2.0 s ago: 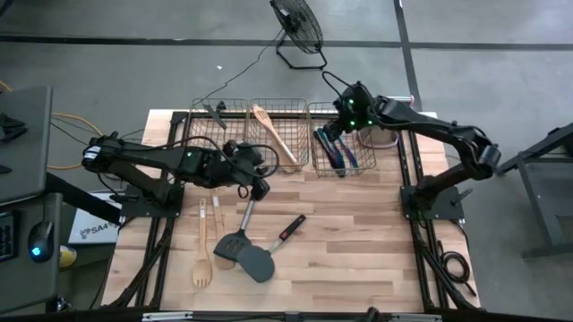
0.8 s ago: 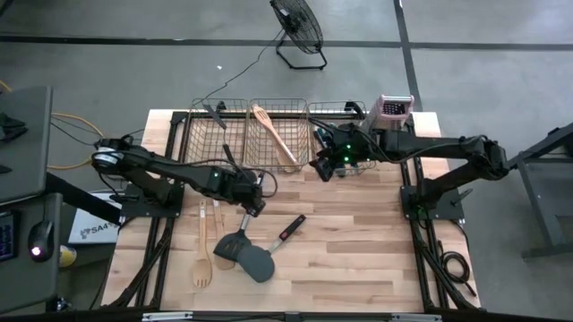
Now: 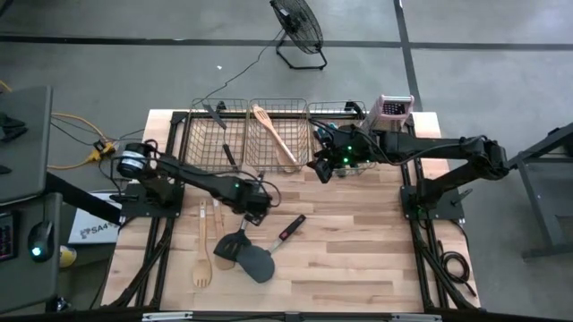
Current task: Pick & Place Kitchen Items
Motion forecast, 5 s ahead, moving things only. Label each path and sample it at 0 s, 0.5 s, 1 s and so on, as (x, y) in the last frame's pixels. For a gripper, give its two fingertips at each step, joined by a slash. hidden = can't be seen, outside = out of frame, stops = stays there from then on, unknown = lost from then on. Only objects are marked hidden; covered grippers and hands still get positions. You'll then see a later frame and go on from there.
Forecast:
black slotted spatula: (243, 220) (242, 220) (242, 220) (241, 220) (238, 221) (240, 220) (242, 218) (247, 186) (237, 149) (228, 127) (234, 111)
robot's left gripper: (240, 204)/(251, 212) (243, 211)/(251, 217) (244, 213)/(247, 216) (244, 212)/(247, 214) (243, 211)/(246, 213) (247, 211)/(250, 213) (251, 207)/(253, 209) (254, 175)/(257, 177) (237, 138)/(241, 140) (226, 119)/(231, 120) (235, 104)/(239, 106)
robot's right gripper: (307, 164)/(313, 156) (307, 164)/(313, 157) (307, 164)/(313, 157) (310, 166)/(315, 158) (314, 181)/(317, 169) (316, 190)/(319, 179) (325, 185)/(328, 175) stops

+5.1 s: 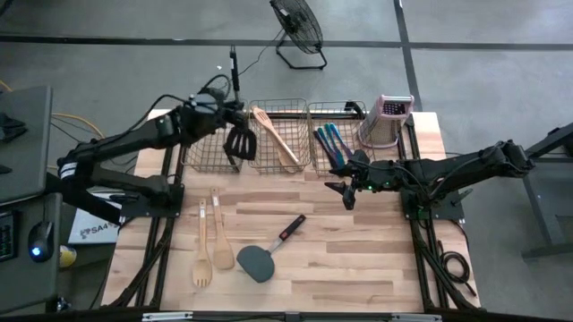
black slotted spatula: (237, 107) (227, 107) (218, 109) (216, 118) (213, 126) (211, 133) stops
wire basket: (216, 137) (216, 137) (215, 137) (214, 140) (212, 143) (210, 145) stops
narrow grey utensil with black handle: (222, 137) (222, 137) (222, 137) (220, 140) (217, 143) (216, 146) stops
robot's left gripper: (238, 101)/(242, 102) (232, 94)/(235, 95) (217, 104)/(220, 103) (210, 113)/(213, 113) (206, 122)/(209, 121) (210, 128)/(213, 128) (209, 129)/(214, 129) (212, 127)/(218, 126) (216, 116)/(227, 116) (219, 120)/(229, 122) (226, 128)/(234, 132)
robot's right gripper: (325, 183)/(328, 173) (325, 183)/(328, 173) (325, 180)/(329, 170) (325, 180)/(329, 170) (325, 180)/(329, 170) (325, 179)/(330, 169) (325, 178)/(330, 168) (325, 179)/(330, 169) (325, 180)/(329, 170) (324, 193)/(326, 181) (305, 206)/(304, 193)

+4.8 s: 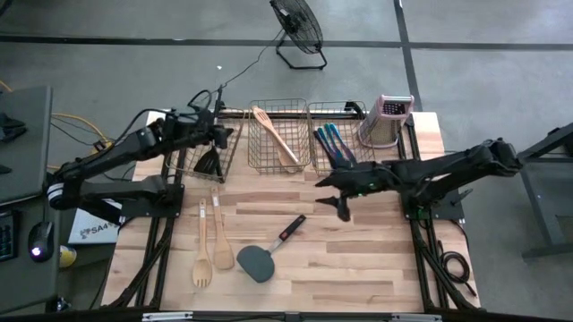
wide grey turner with black and red handle: (269, 250) (269, 250) (269, 250) (269, 250) (269, 250) (269, 250) (270, 245) (269, 235) (265, 203) (269, 160) (275, 129)
robot's left gripper: (223, 125)/(232, 128) (227, 132)/(235, 136) (224, 133)/(231, 138) (222, 137)/(228, 142) (222, 137)/(228, 142) (223, 138)/(228, 143) (223, 138)/(228, 143) (223, 138)/(228, 143) (225, 140)/(230, 146) (230, 140)/(230, 150) (243, 141)/(240, 152)
robot's right gripper: (315, 200)/(315, 187) (295, 212)/(293, 199) (280, 221)/(277, 209) (285, 228)/(281, 215) (293, 233)/(287, 222) (295, 236)/(289, 226) (298, 233)/(296, 228) (298, 236)/(298, 232) (293, 214)/(294, 209) (299, 182)/(301, 177) (300, 157)/(302, 153)

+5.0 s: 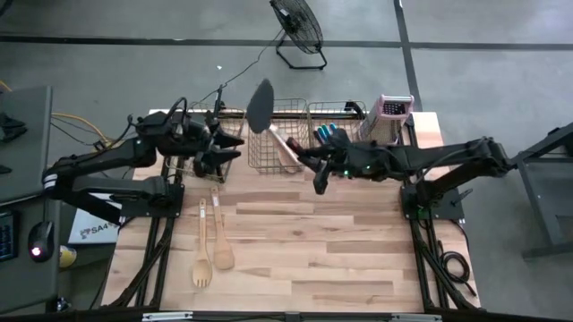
wide grey turner with black and red handle: (275, 129) (271, 115) (271, 113) (267, 113) (258, 118) (256, 119) (257, 119) (254, 114) (243, 109) (223, 110) (209, 116)
robot's left gripper: (243, 141)/(240, 152) (264, 134)/(261, 147) (276, 127)/(275, 139) (275, 120)/(273, 138) (275, 120)/(273, 138) (276, 127)/(275, 134) (276, 129)/(276, 135) (275, 124)/(276, 130) (251, 115)/(255, 119) (225, 122)/(231, 123) (208, 128)/(214, 129)
robot's right gripper: (300, 157)/(302, 153) (293, 147)/(295, 142) (293, 144)/(294, 140) (287, 143)/(289, 139) (275, 147)/(277, 142) (275, 147)/(276, 143) (274, 150)/(277, 141) (280, 159)/(285, 144) (302, 160)/(309, 146) stops

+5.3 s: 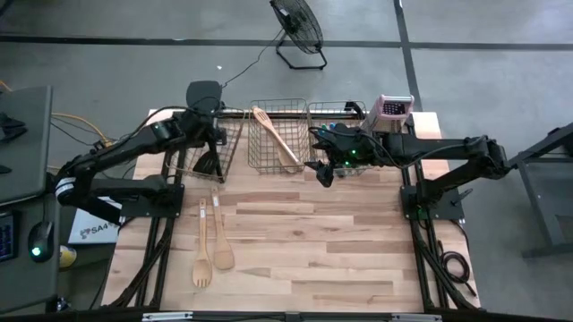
wide grey turner with black and red handle: (208, 117) (212, 124) (217, 131) stops
robot's left gripper: (208, 131)/(214, 132) (211, 137)/(217, 137) (216, 142)/(221, 143) (217, 146)/(222, 147) (215, 145)/(222, 145) (214, 146)/(223, 147) (215, 136)/(228, 138) (207, 142)/(220, 144) (208, 155)/(221, 159) (209, 161)/(221, 167) (211, 168)/(223, 176)
robot's right gripper: (305, 163)/(312, 148) (305, 162)/(312, 148) (305, 162)/(312, 148) (305, 162)/(312, 148) (305, 162)/(312, 148) (305, 162)/(312, 148) (305, 162)/(312, 148) (305, 162)/(312, 148) (305, 162)/(312, 148) (309, 181)/(314, 167) (305, 200)/(307, 186)

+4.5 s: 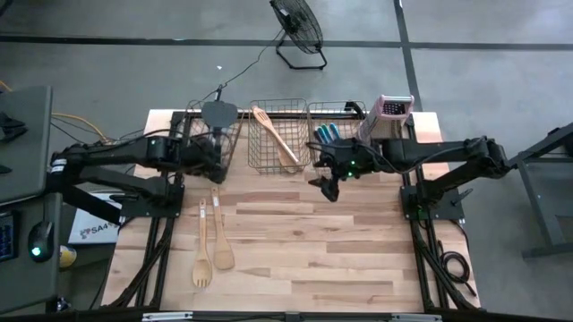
wooden fork: (202, 245) (202, 245) (202, 245) (202, 245) (202, 245) (202, 245) (202, 245) (203, 245) (204, 245) (205, 245) (216, 242)
robot's left gripper: (209, 161)/(221, 167) (211, 168)/(223, 176) (221, 185)/(232, 192) (206, 204)/(219, 206) (194, 222)/(209, 224) (194, 236)/(209, 236) (193, 247)/(208, 247) (198, 248)/(207, 248) (201, 247)/(206, 247) (200, 246)/(205, 246) (212, 247)/(216, 248)
robot's right gripper: (309, 181)/(314, 167) (305, 200)/(307, 186) (317, 200)/(317, 186) (338, 203)/(336, 188) (344, 207)/(341, 192) (346, 212)/(342, 196) stops

